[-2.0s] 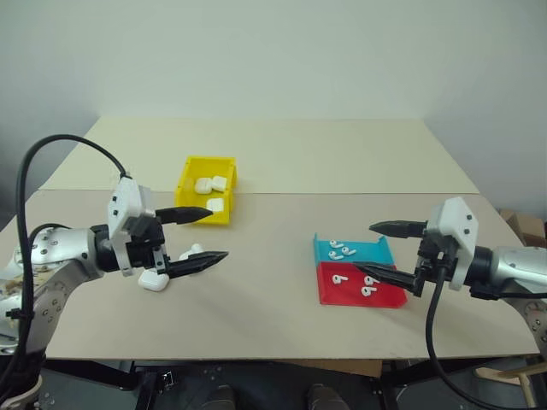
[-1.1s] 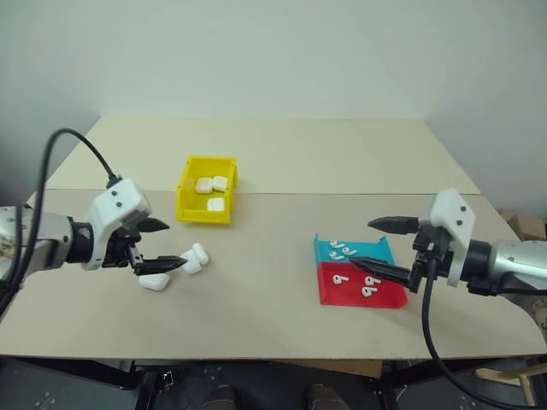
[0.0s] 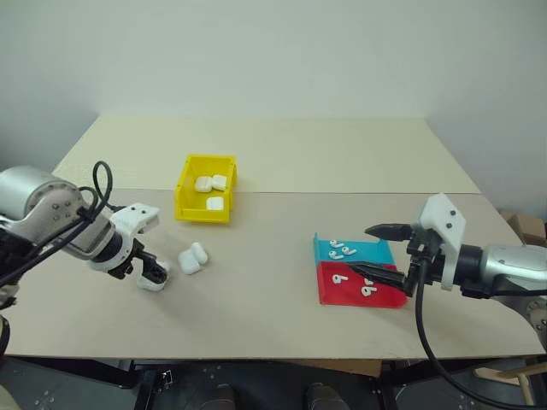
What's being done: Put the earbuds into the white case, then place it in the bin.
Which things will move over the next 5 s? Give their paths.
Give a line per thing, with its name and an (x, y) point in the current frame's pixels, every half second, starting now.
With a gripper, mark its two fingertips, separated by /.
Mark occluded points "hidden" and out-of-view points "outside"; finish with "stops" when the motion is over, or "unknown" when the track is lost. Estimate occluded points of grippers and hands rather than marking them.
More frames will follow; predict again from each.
white earbud case: (155, 276) (153, 275) (156, 263) (156, 263) (156, 263) (156, 263) (156, 263) (156, 263) (163, 266) stops
left gripper: (156, 259)/(166, 278) (157, 266)/(167, 284) (149, 273)/(153, 283) (137, 276)/(140, 282) (144, 224)/(154, 237) (152, 190)/(179, 211) (156, 196)/(176, 207) (147, 243)/(152, 243) (151, 261)/(155, 263) (132, 255)/(139, 265) (129, 247)/(139, 271)
right gripper: (364, 231)/(347, 264) (364, 230)/(346, 263) (364, 228)/(345, 261) (364, 226)/(344, 260) (364, 226)/(344, 259) (359, 223)/(337, 253) (352, 218)/(328, 247) (350, 218)/(325, 247) (350, 215)/(323, 244) (347, 217)/(322, 247) (342, 218)/(318, 248)

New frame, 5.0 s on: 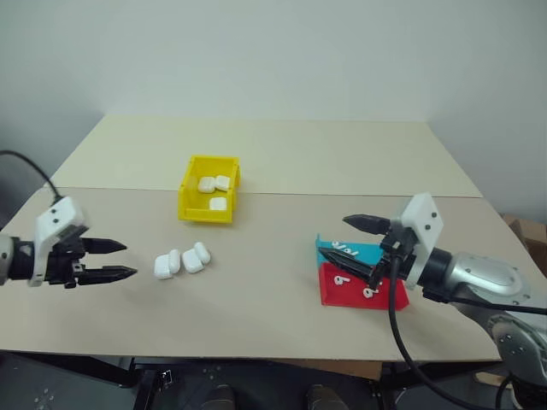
white earbud case: (167, 265) (167, 265) (167, 265) (167, 265) (167, 265) (164, 264) (165, 210) (237, 194) (259, 233) (270, 241) (277, 242)
left gripper: (127, 248)/(138, 271) (154, 242)/(155, 273) (162, 249)/(160, 279) (166, 253)/(162, 282) (167, 253)/(162, 282) (166, 254)/(162, 281) (164, 203)/(176, 228) (239, 191)/(255, 213) (265, 218)/(274, 261) (276, 224)/(284, 270) (283, 225)/(292, 271)
right gripper: (342, 219)/(318, 248) (343, 216)/(318, 245) (344, 215)/(319, 245) (346, 214)/(321, 245) (350, 214)/(325, 245) (351, 213)/(327, 244) (357, 211)/(332, 241) (356, 209)/(331, 236) (363, 239)/(346, 269) (368, 255)/(358, 287) (369, 269)/(363, 297)

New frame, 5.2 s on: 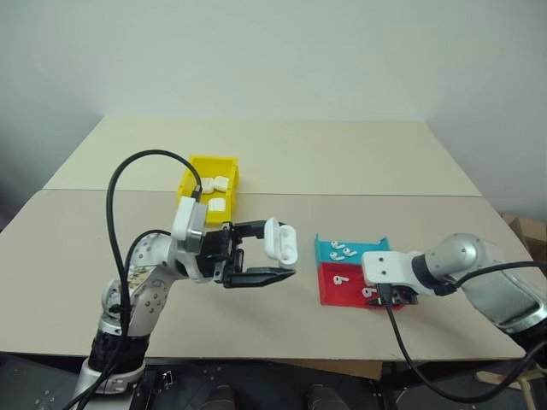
white earbud case: (280, 243) (284, 238) (288, 233) (295, 225) (309, 213) (309, 214) (307, 213) (289, 211) (271, 215) (266, 225) (270, 231)
white earbud: (368, 291) (364, 261) (359, 223) (350, 191) (325, 186) (312, 191) (311, 201) (261, 256) (224, 294) stops
left gripper: (286, 225)/(296, 272) (289, 222)/(299, 267) (292, 217)/(304, 261) (298, 211)/(311, 253) (309, 200)/(326, 240) (309, 201)/(325, 241) (308, 200)/(324, 239) (290, 199)/(306, 236) (272, 204)/(287, 240) (269, 212)/(282, 250) (273, 218)/(285, 258)
right gripper: (369, 275)/(366, 302) (364, 249)/(360, 270) (357, 215)/(353, 228) (346, 186)/(342, 193) (321, 179)/(316, 188) (309, 184)/(303, 194) (320, 175)/(301, 206) (336, 192)/(317, 227) (350, 227)/(338, 262) (354, 262)/(349, 295) (349, 268)/(343, 296)

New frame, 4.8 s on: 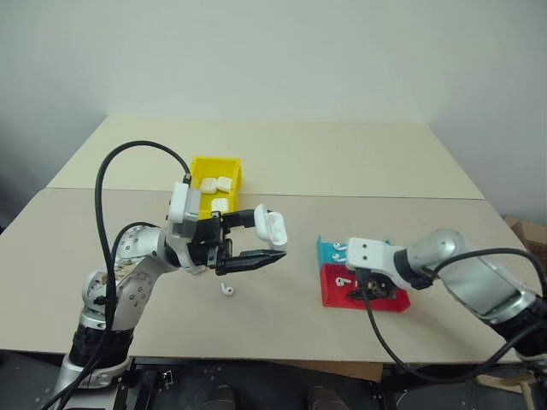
white earbud case: (270, 227) (269, 237) (263, 251) (258, 259) (258, 256) (262, 251) (261, 250) (261, 248) (266, 239) (268, 235) (269, 234)
white earbud: (340, 279) (340, 279) (340, 281) (341, 284) (330, 237) (300, 208) (286, 215) (279, 217) (279, 209) (277, 212) (276, 216)
left gripper: (273, 214)/(286, 253) (272, 222)/(284, 265) (271, 234)/(275, 282) (270, 242)/(268, 291) (273, 240)/(269, 290) (274, 233)/(272, 284) (273, 232)/(270, 284) (273, 230)/(271, 281) (274, 223)/(276, 272) (274, 220)/(279, 267) (275, 219)/(281, 265)
right gripper: (352, 267)/(346, 296) (344, 269)/(339, 297) (341, 274)/(336, 294) (338, 280)/(336, 289) (331, 231)/(327, 239) (297, 196)/(292, 208) (284, 205)/(278, 217) (276, 206)/(271, 217) (277, 197)/(272, 208) (275, 200)/(270, 212) (287, 200)/(280, 217)

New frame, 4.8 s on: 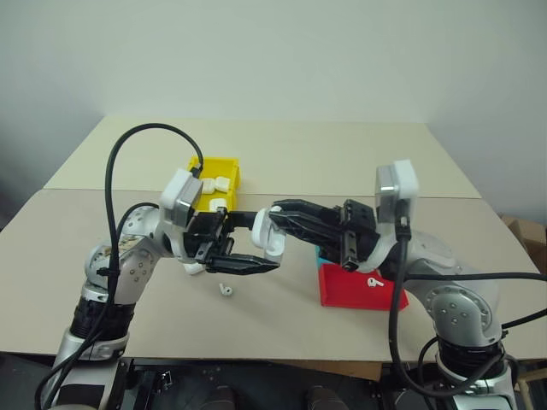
white earbud case: (268, 234) (270, 233) (271, 232) (269, 234) (267, 235) (265, 236) (265, 236) (275, 228) (288, 218) stops
white earbud: (275, 214) (277, 220) (279, 225) (276, 225) (274, 225) (272, 226) (273, 227) (283, 220) (296, 210) stops
white earbud: hidden hidden (349, 251) (349, 251) (349, 251) (347, 251) (344, 247) (339, 207) (295, 201) (295, 215) (295, 222)
left gripper: (274, 220)/(280, 266) (276, 219)/(281, 264) (277, 218)/(282, 263) (275, 218)/(282, 264) (272, 219)/(281, 265) (271, 220)/(280, 266) (271, 219)/(280, 266) (281, 213)/(289, 258) (292, 204)/(301, 248) stops
right gripper: (273, 202)/(268, 214) (307, 197)/(298, 222) (341, 192)/(327, 229) (342, 229)/(343, 249) (339, 243)/(344, 258) (340, 245)/(342, 258) (343, 242)/(344, 252) (339, 199)/(337, 210) (294, 193)/(289, 204) (295, 205)/(288, 218) (293, 212)/(288, 231)

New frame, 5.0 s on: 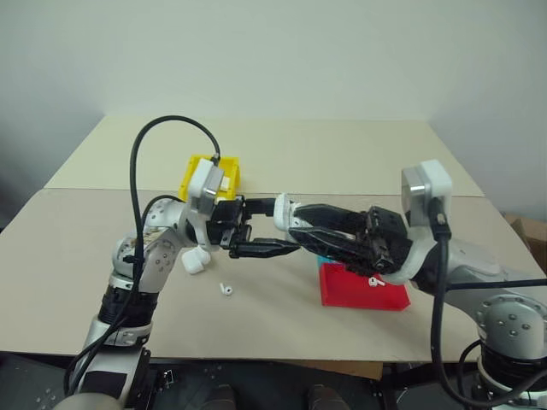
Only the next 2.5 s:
white earbud case: (289, 218) (302, 215) (318, 216) (321, 218) (270, 176) (228, 158)
white earbud: (295, 208) (306, 207) hidden hidden hidden hidden
white earbud: (295, 222) (308, 221) hidden hidden hidden hidden
left gripper: (293, 204)/(301, 247) (305, 204)/(314, 242) (319, 204)/(331, 241) (321, 204)/(332, 239) (261, 169)/(284, 187) (213, 158)/(244, 163)
right gripper: (293, 212)/(288, 231) (318, 194)/(314, 203) (310, 203)/(308, 209) (311, 205)/(309, 210) (325, 196)/(324, 200) (324, 198)/(323, 201)

